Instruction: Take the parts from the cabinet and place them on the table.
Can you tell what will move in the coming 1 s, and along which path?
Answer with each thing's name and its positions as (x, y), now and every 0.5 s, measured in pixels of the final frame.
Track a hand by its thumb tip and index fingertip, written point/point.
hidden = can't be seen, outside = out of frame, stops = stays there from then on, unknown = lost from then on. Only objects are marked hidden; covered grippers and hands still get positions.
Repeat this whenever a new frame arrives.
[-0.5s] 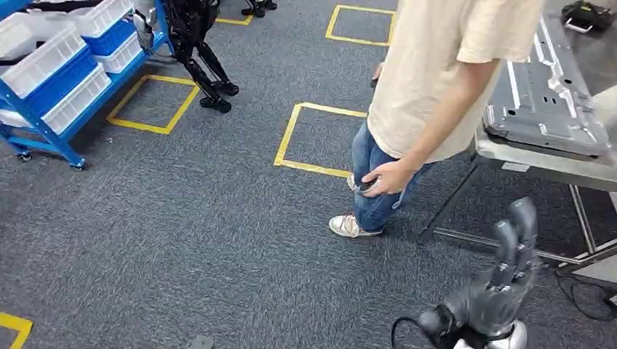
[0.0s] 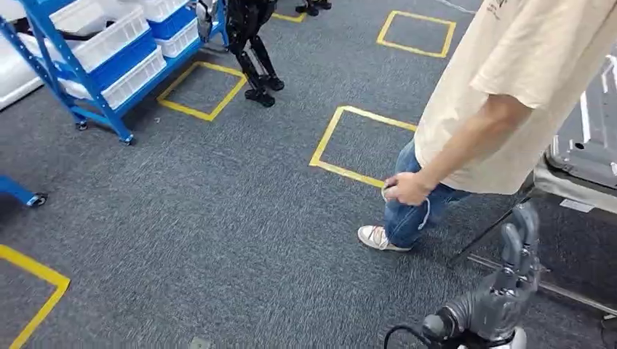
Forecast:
right robot hand: (432, 323)/(509, 228) (432, 310)/(509, 215) (428, 309)/(501, 214)
human hand: (387, 182)/(386, 197) (411, 164)/(405, 174) (458, 194)/(449, 202)

